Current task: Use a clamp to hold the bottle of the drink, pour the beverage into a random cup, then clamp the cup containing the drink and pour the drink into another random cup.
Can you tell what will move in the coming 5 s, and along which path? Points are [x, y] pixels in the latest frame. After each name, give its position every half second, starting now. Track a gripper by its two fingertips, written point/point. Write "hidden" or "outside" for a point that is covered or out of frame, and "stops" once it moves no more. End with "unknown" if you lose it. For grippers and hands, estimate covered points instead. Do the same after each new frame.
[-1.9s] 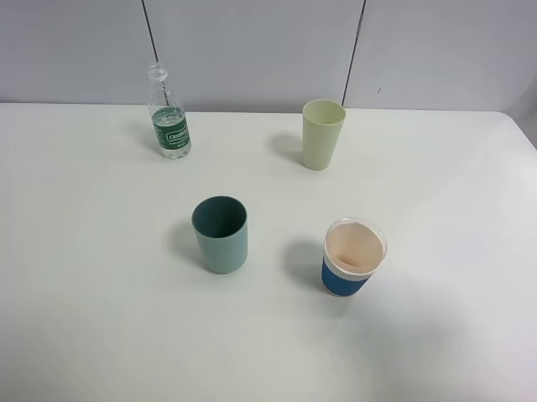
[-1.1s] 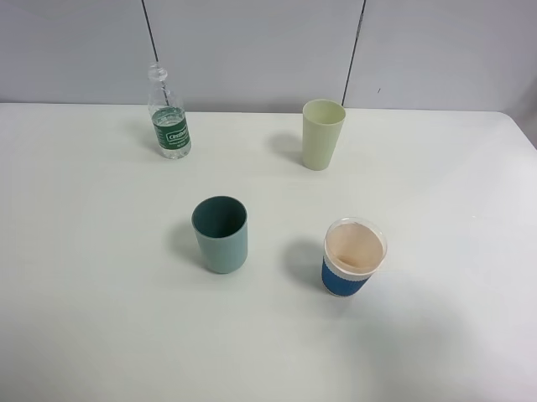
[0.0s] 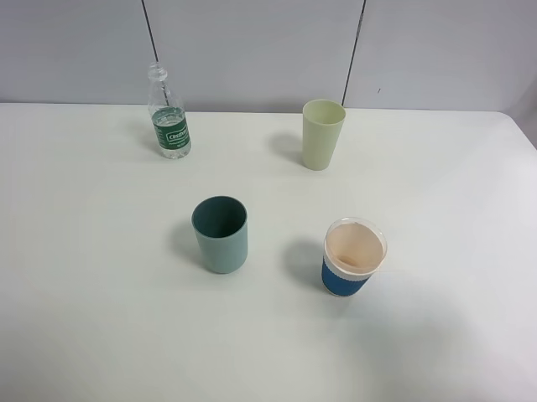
left gripper: outside outside outside outside outside [19, 180]/[7, 165] [58, 179]/[43, 158] [100, 177]/[88, 159] [124, 174]/[114, 160] [146, 168]/[133, 156] [165, 158]/[149, 147]

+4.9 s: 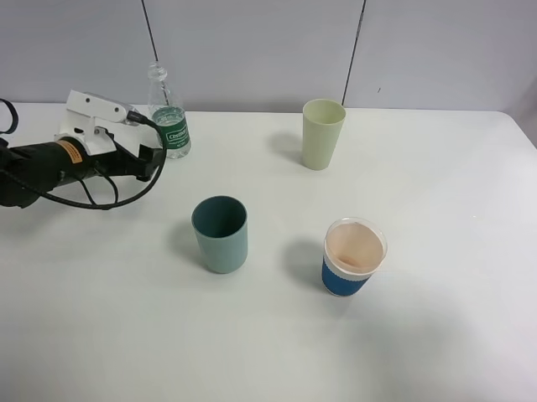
clear plastic bottle with green label: [169, 116] [169, 116] [169, 116] [169, 116] [169, 114] [169, 111] [183, 101] [198, 92] [211, 81] [227, 69] [255, 70]
left gripper: [163, 158]/[148, 148] [175, 154]/[157, 140] [190, 144]/[166, 128] [201, 133]/[175, 122] [201, 134]/[179, 120] [196, 139]/[180, 121] [212, 137]/[195, 116] [228, 134]/[210, 110] [243, 129]/[225, 102] [247, 121]/[235, 91] [259, 129]/[254, 94]

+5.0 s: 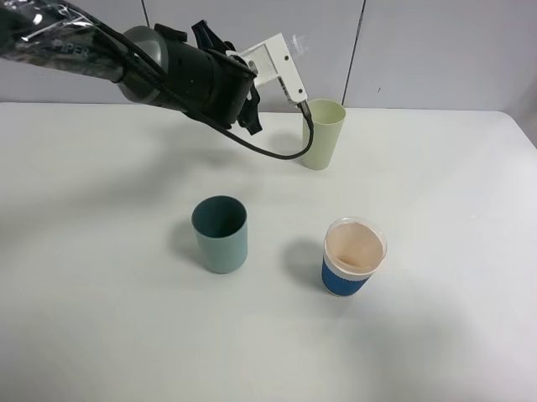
clear plastic bottle with green label: [255, 70] [261, 72] [266, 72] [266, 71] [265, 71] [264, 70] [264, 66] [264, 63] [263, 60] [264, 55] [269, 47]
left gripper: [259, 129]/[254, 94] [261, 120]/[259, 81] [262, 112]/[262, 70] [261, 107]/[261, 66] [260, 102]/[261, 62] [259, 98]/[261, 59] [257, 92]/[263, 52] [255, 87]/[263, 48] [253, 83]/[264, 44] [251, 75]/[267, 37] [252, 64]/[272, 27]

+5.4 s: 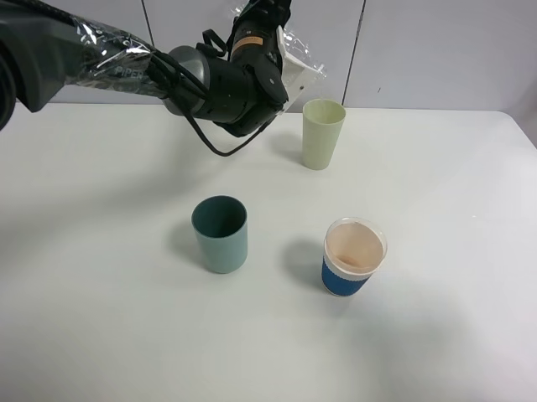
clear plastic bottle with green label: [276, 40] [284, 34] [281, 37] [272, 28] [216, 9] [159, 33] [113, 60] [98, 84] [111, 119] [118, 131] [118, 131]
left gripper: [258, 54]/[281, 18] [264, 48]/[289, 12] [258, 66]/[275, 17] [260, 85]/[264, 38] [237, 58]/[229, 30] [190, 74]/[182, 50] [149, 99]/[144, 76] [135, 130]/[134, 104] [141, 161]/[141, 136] [145, 171]/[146, 146] [148, 161]/[134, 143]

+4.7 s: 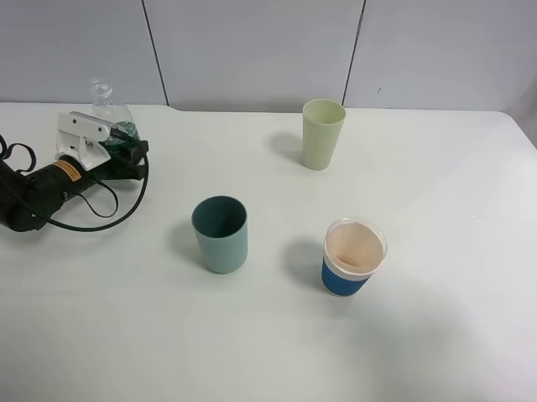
left gripper: [145, 172]/[146, 146] [151, 152]/[124, 140] [109, 134]/[84, 138] [28, 70]/[16, 60] outside outside outside outside outside outside outside

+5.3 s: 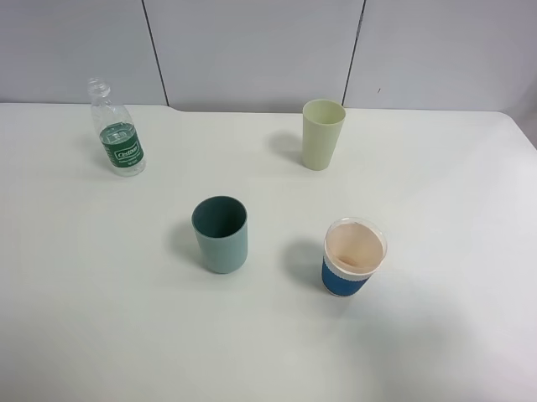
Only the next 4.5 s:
right gripper: outside outside outside outside outside outside [503, 130]/[504, 120] [454, 148]/[455, 138] [402, 163]/[403, 153] [363, 158]/[363, 148]

